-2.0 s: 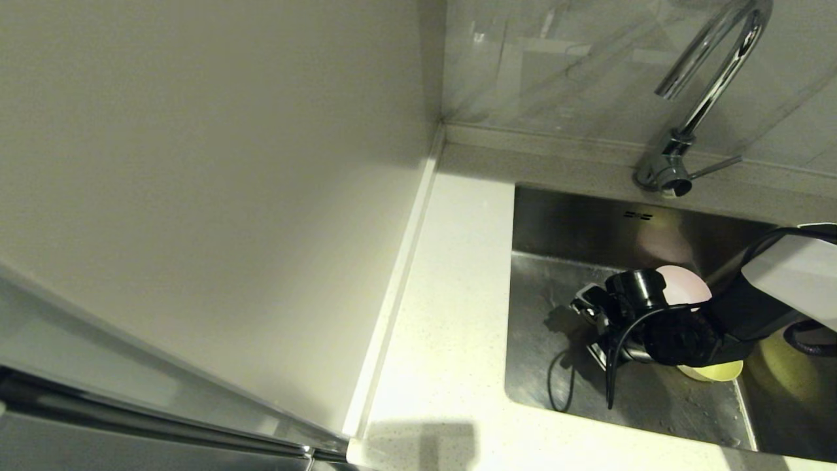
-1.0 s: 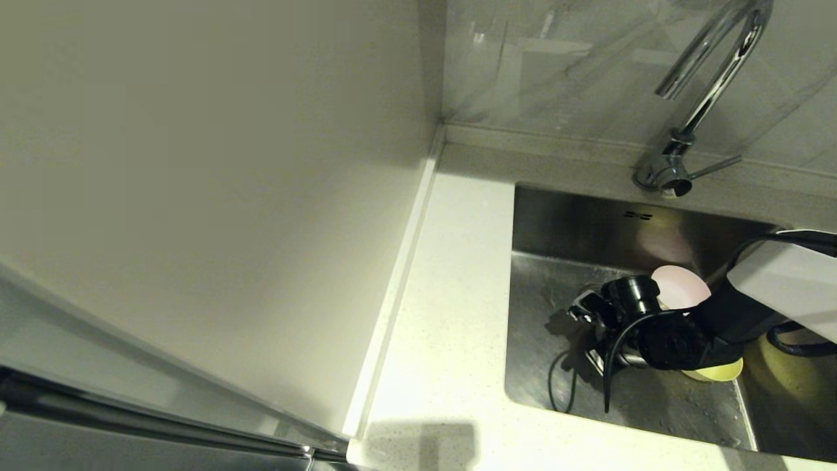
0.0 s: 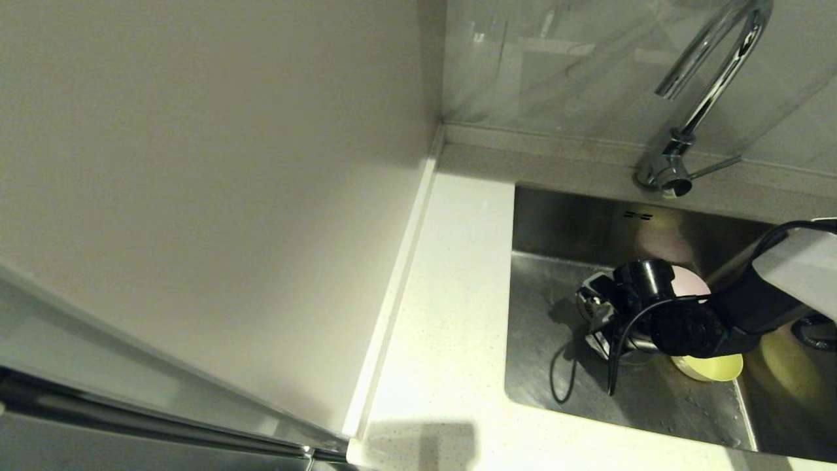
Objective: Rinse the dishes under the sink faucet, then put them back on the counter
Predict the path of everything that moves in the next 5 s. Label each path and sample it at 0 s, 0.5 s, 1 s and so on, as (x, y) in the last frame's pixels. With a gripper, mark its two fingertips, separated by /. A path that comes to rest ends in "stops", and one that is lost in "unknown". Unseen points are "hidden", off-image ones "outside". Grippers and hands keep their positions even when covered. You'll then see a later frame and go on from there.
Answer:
robot's right gripper: (592, 345)/(624, 326) (646, 311)/(696, 295) (768, 263)/(821, 261) (815, 205)/(817, 205) (778, 142)/(780, 142) (753, 130)/(755, 130) (718, 138)/(719, 138) (707, 133)/(709, 133) (701, 135)/(703, 135) (701, 123)/(702, 123) (714, 126)/(716, 126)

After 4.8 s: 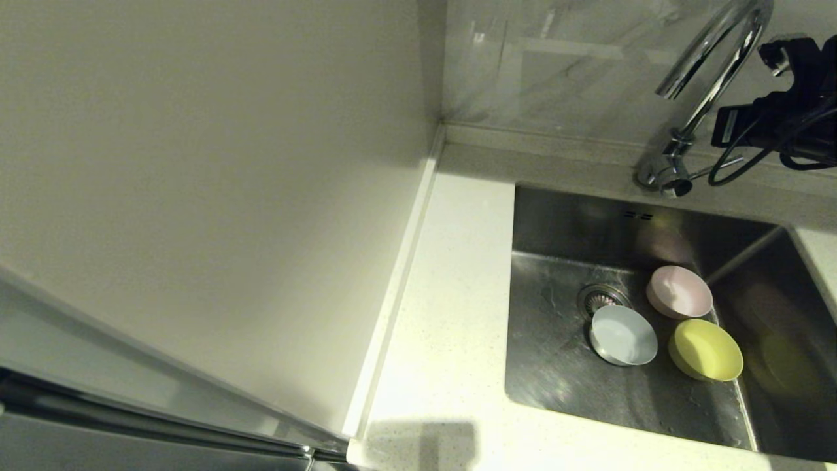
robot's right gripper: (709, 123)/(710, 123) (715, 130)/(716, 129) (710, 137)/(711, 137) (718, 138)/(719, 137) (727, 138)/(729, 137) (724, 149)/(725, 148) (726, 151)/(728, 151) (733, 166)/(734, 165) (742, 167)/(743, 167) (766, 155)/(768, 154) outside

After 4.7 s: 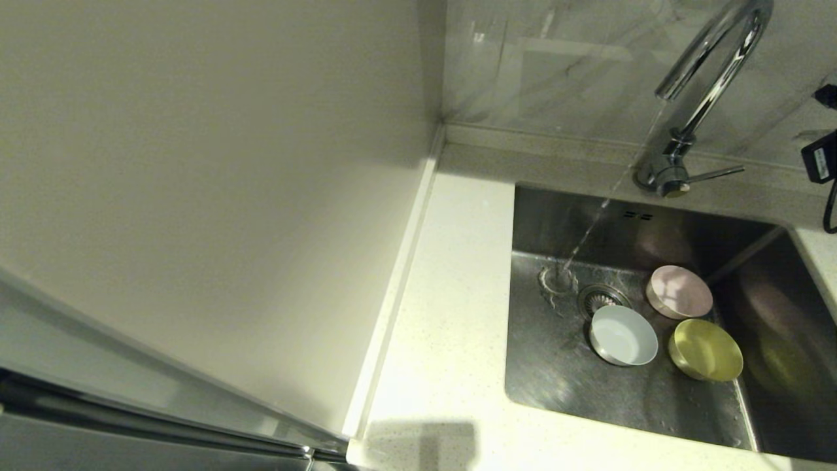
robot's right gripper: (797, 144)/(799, 143) outside outside outside outside outside stops

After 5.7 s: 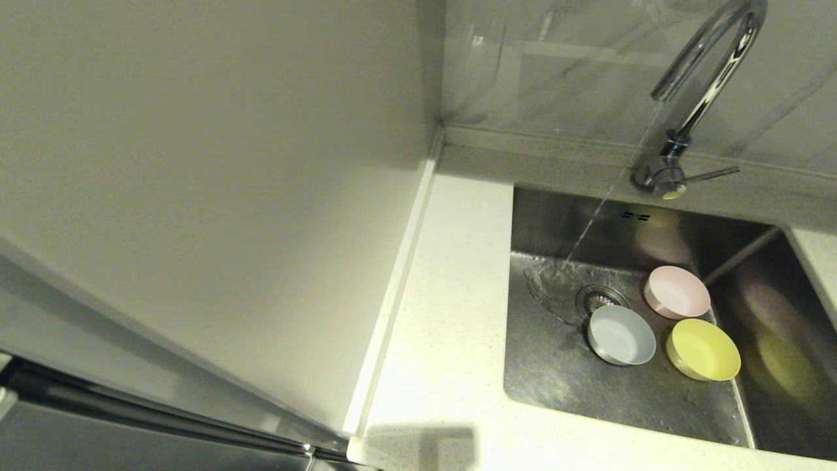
robot's right gripper: outside outside outside outside outside outside (798, 249)/(799, 249) (771, 249)/(773, 250) (750, 236)/(751, 237) (747, 209)/(747, 211) (733, 198)/(734, 199)

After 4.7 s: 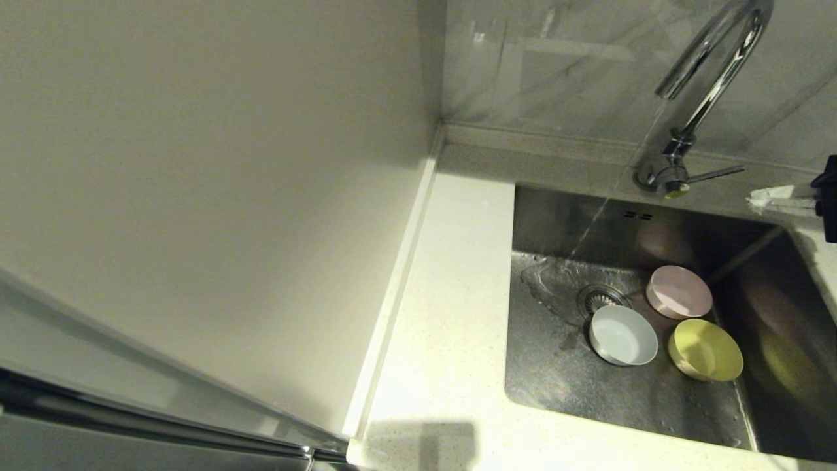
chrome faucet lever: (713, 175) (713, 175) (713, 174) (713, 171) (708, 166) stops
robot's right gripper: (743, 206)/(744, 207) (729, 193)/(729, 193) (718, 191)/(719, 192) (712, 182)/(712, 183) (701, 169)/(701, 170) (707, 157)/(708, 158) (734, 170)/(734, 170) (784, 268)/(785, 268) (819, 322)/(821, 322) (785, 328)/(787, 327) (740, 323)/(741, 322)

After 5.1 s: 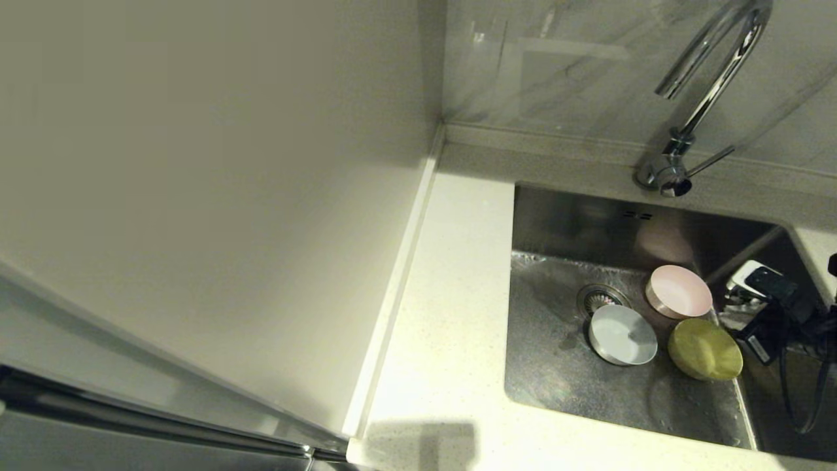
light blue bowl: (623, 335) (623, 335) (623, 335) (623, 335) (623, 335) (623, 335) (623, 335) (623, 335) (624, 331) (629, 327) (651, 318)
robot's right gripper: (722, 321)/(725, 318) (665, 334)/(688, 309) (657, 351)/(688, 322) (653, 358)/(690, 332) (638, 349)/(676, 325) (626, 340)/(663, 317) (624, 337)/(662, 317) (621, 340)/(659, 320) (631, 335)/(654, 323) (648, 326)/(649, 326) (671, 305)/(672, 305)

